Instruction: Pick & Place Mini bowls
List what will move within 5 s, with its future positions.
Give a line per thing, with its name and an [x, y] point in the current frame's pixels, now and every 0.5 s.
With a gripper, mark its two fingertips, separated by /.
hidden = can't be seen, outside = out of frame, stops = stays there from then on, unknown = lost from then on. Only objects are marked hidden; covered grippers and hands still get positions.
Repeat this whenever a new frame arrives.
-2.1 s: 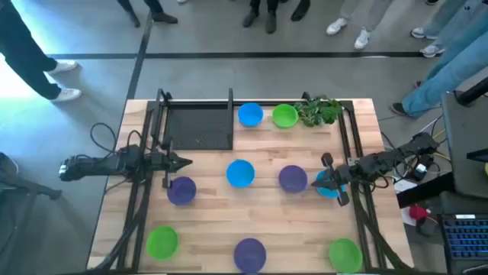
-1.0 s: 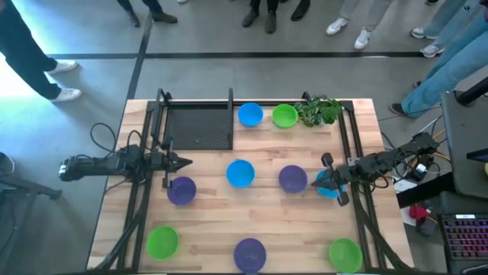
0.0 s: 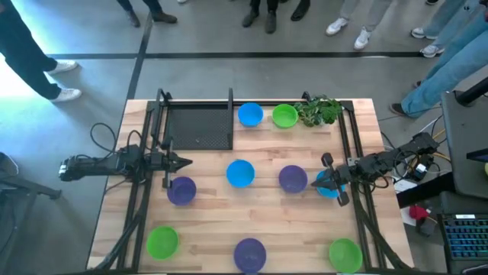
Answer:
robot's left gripper: [194, 165]/[194, 165] [194, 165]/[194, 165] [194, 165]/[194, 165] [194, 164]/[194, 164] [194, 160]/[194, 160] [198, 163]/[198, 163] [192, 174]/[192, 174] [190, 174]/[190, 174] [190, 171]/[190, 173] [190, 175]/[190, 177] [189, 178]/[189, 181]

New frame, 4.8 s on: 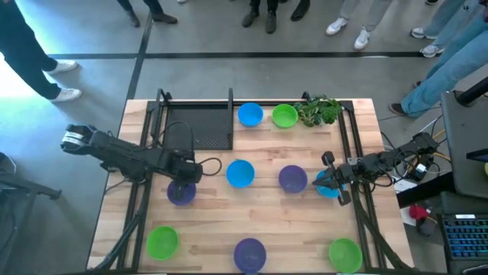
purple mini bowl: [181, 191] [181, 192] [183, 194] [191, 194] [195, 172] [192, 145] [186, 128] [183, 124] [180, 120] stops
robot's left gripper: [189, 178]/[189, 181] [189, 178]/[188, 181] [188, 181]/[188, 182] [194, 180]/[194, 180] [193, 159]/[193, 159] [185, 130]/[185, 130] [180, 115]/[180, 115] [179, 111]/[179, 111] [173, 110]/[173, 110] stops

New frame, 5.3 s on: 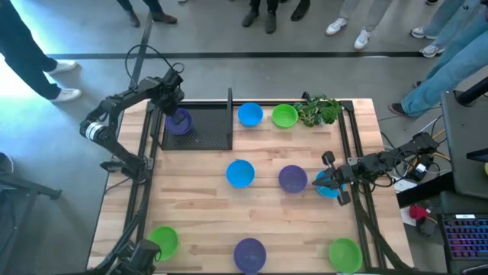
robot's left gripper: [171, 113]/[171, 113] [172, 114]/[172, 114] [174, 115]/[174, 115] [174, 116]/[174, 116] [174, 115]/[175, 116] [174, 115]/[174, 116] [173, 115]/[174, 116] [171, 116]/[171, 117] [171, 115]/[172, 118] [169, 111]/[171, 114] [182, 109]/[183, 113]

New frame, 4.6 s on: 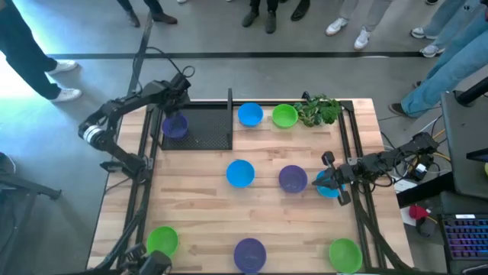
purple mini bowl: [175, 126] hidden hidden [175, 126] [175, 126] [175, 125] [175, 123] [175, 120] [176, 118] stops
robot's left gripper: [171, 108]/[173, 112] [182, 117]/[183, 121] [180, 144]/[180, 148] [176, 142]/[177, 146] [176, 136]/[178, 140] [179, 139]/[180, 143] [179, 136]/[180, 140] [178, 129]/[179, 133] [177, 125]/[179, 129] [186, 123]/[188, 127] [204, 144]/[205, 149]

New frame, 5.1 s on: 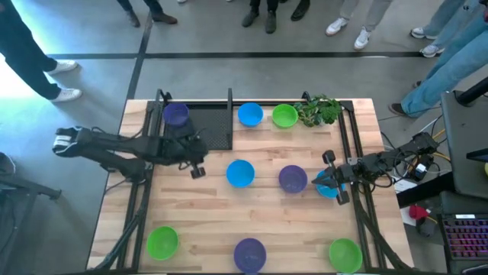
blue mini bowl: [240, 173] [240, 173] [240, 173] [240, 173] [238, 176] [230, 177] [214, 160] [205, 134] [207, 120] [212, 116] [217, 115]
robot's left gripper: [207, 149]/[209, 153] [224, 164]/[226, 167] [226, 168]/[229, 170] [226, 167]/[230, 170] [227, 170]/[230, 172] [224, 169]/[224, 169] [201, 151]/[201, 151] [193, 124]/[193, 124] [197, 113]/[197, 113] [203, 110]/[203, 110] [207, 110]/[207, 110]

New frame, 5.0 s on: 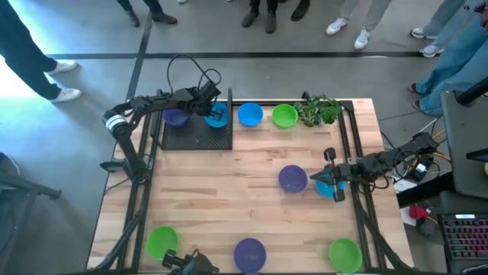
robot's left gripper: [207, 110]/[207, 110] [206, 110]/[207, 110] [205, 108]/[207, 109] [199, 106]/[200, 107] [195, 130]/[197, 132] [193, 179]/[193, 180] [179, 202]/[179, 203] [174, 220]/[174, 220] [170, 229]/[170, 229] stops
robot's right gripper: [310, 178]/[310, 177] [310, 178]/[310, 177] [310, 178]/[310, 177] [310, 178]/[310, 177] [310, 177]/[310, 177] [310, 177]/[310, 177] [310, 177]/[310, 177] [310, 178]/[310, 178] [312, 188]/[312, 188] stops

